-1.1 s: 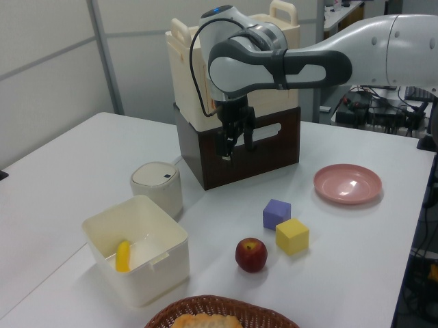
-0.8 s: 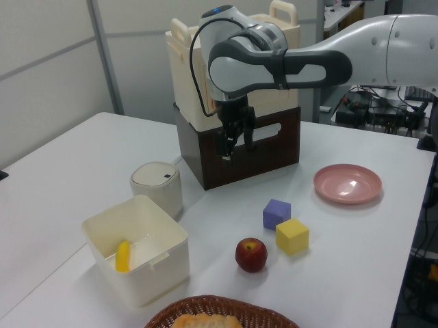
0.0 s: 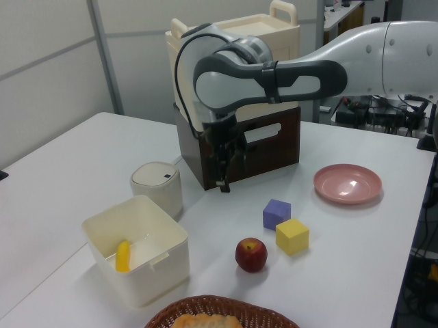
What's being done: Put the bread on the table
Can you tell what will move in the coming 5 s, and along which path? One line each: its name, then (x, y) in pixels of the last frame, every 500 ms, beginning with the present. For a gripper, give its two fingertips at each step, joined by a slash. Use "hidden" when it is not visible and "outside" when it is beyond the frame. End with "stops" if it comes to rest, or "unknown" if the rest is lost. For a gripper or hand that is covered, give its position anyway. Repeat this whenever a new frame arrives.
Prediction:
orange-topped bread piece: hidden hidden hidden hidden hidden hidden hidden hidden (227, 282) (249, 223) (262, 217)
gripper: (243, 171)/(227, 191) (234, 206)/(222, 230) (228, 255)/(216, 285) (228, 295)/outside outside outside outside outside (223, 271)/(220, 274) (247, 211)/(245, 214) (265, 189)/(259, 196)

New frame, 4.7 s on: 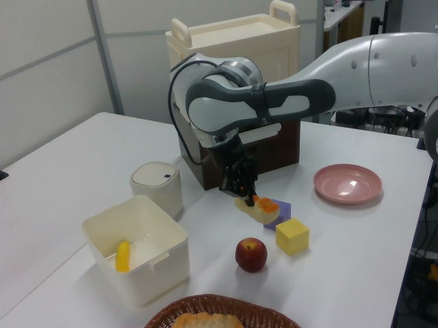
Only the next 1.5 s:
orange-topped bread piece: (258, 209) (261, 220) (222, 216) (221, 216)
gripper: (255, 203)/(253, 205) (271, 179)/(258, 193) (268, 148)/(247, 167) (264, 130)/(246, 148)

